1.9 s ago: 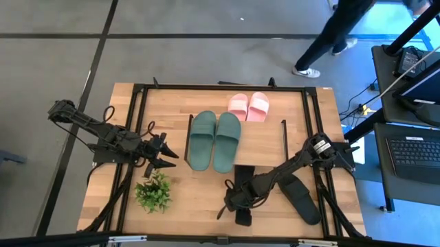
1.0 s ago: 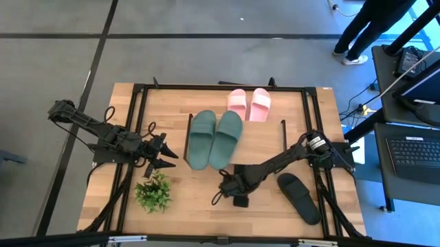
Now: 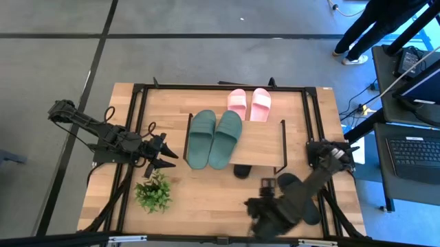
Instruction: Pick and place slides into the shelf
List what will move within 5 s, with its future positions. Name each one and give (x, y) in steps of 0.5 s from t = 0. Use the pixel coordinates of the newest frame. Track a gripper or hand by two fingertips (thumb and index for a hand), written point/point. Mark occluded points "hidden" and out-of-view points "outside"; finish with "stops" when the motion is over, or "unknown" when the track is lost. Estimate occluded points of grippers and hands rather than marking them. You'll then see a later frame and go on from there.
black slide: (299, 198) (300, 196) (301, 193) (301, 192) (299, 200) (298, 209) (288, 212) (267, 207) (262, 197) (260, 196) (258, 193)
robot's right gripper: (262, 208)/(262, 197) (292, 203)/(292, 192) (300, 205)/(297, 195) (299, 193)/(297, 184) (296, 187)/(295, 178) (299, 189)/(299, 188) (287, 207)/(287, 207) (268, 194)/(268, 193) (265, 184)/(265, 184) (262, 187)/(263, 185) (260, 191)/(264, 185)

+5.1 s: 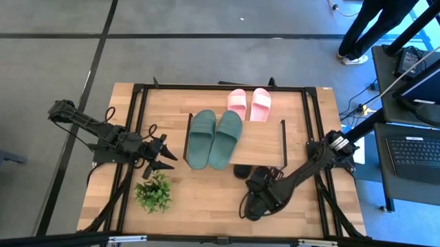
black slide: (258, 193) (259, 192) (259, 192) (259, 192) (260, 189) (261, 182) (263, 175) (264, 168) (266, 161) (266, 158) (267, 157)
robot's right gripper: (260, 191)/(264, 184) (247, 204)/(252, 196) (235, 232)/(238, 224) (243, 234)/(246, 226) (251, 227)/(254, 219) (251, 221)/(255, 213) (252, 213)/(256, 205) (254, 203)/(258, 196) (257, 193)/(260, 186) (257, 190)/(260, 183) (251, 191)/(254, 184)

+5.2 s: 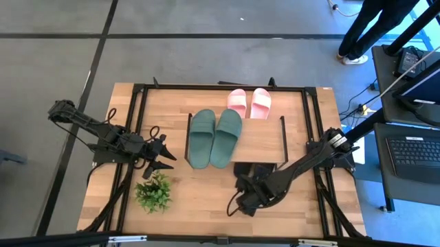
robot's right gripper: (245, 194)/(248, 186) (230, 187)/(233, 178) (236, 185)/(238, 177) (236, 183)/(237, 178) (237, 181)/(238, 179) (238, 181)/(238, 179) (238, 187)/(238, 182) (238, 205)/(238, 197) (236, 214)/(237, 206) (242, 181)/(245, 174) (236, 184)/(238, 177)

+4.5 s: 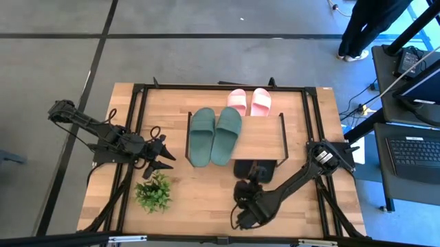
black slide: (244, 152) (244, 152) (244, 152) (244, 152) (244, 152) (244, 152) (244, 152) (244, 152) (247, 155) (251, 157) (254, 160)
robot's right gripper: (242, 181)/(245, 174) (236, 184)/(238, 177) (241, 182)/(243, 176) (241, 183)/(242, 176) (241, 183)/(242, 176) (240, 181)/(242, 174) (241, 180)/(241, 176) (241, 179)/(241, 178) (243, 180)/(244, 179) (252, 182)/(252, 181) (253, 185)/(253, 185)

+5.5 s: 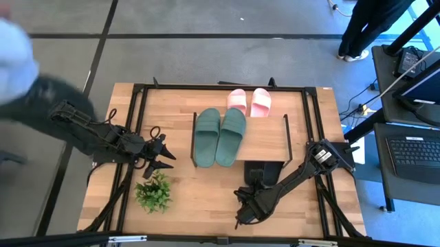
human hand: outside outside outside outside outside outside (292, 223)/(298, 215) (285, 221)/(289, 212) (281, 220)/(285, 212) stops
robot's left gripper: (176, 160)/(174, 167) (176, 160)/(174, 168) (176, 161)/(173, 168) (172, 166)/(167, 173) (176, 143)/(174, 152) (171, 118)/(174, 125) (168, 106)/(172, 111) stops
robot's right gripper: (253, 186)/(253, 184) (251, 190)/(251, 183) (238, 197)/(239, 188) (221, 173)/(224, 162) (232, 102)/(238, 94) (265, 69)/(270, 63) (265, 75)/(268, 71) (261, 83)/(263, 79) (260, 90)/(261, 87) (259, 91)/(261, 88) (260, 95)/(262, 92)

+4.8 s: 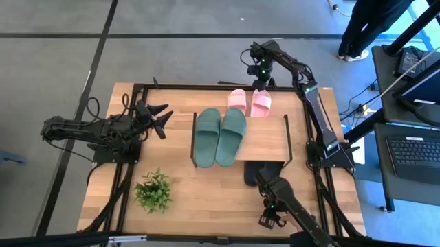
pink slide: (259, 110) (258, 104) (257, 98) (254, 98) (239, 121) (225, 145) (215, 168) (224, 191) (233, 203) stops
human hand: (280, 220)/(283, 213) (283, 218)/(286, 212) (286, 217)/(290, 211) (288, 216)/(292, 210) outside outside outside outside outside outside outside
robot's left gripper: (169, 105)/(173, 111) (169, 106)/(173, 112) (169, 106)/(173, 112) (169, 107)/(174, 112) (169, 109)/(173, 115) (172, 113)/(176, 120) (173, 132)/(175, 139) stops
robot's right gripper: (259, 91)/(261, 88) (260, 93)/(261, 92) (259, 86)/(259, 85) (261, 64)/(261, 64) (275, 16)/(275, 16) (261, 56)/(261, 56) (228, 142)/(228, 142) (232, 169)/(232, 169) (232, 175)/(232, 175) (231, 177)/(231, 175) (231, 179)/(232, 173)

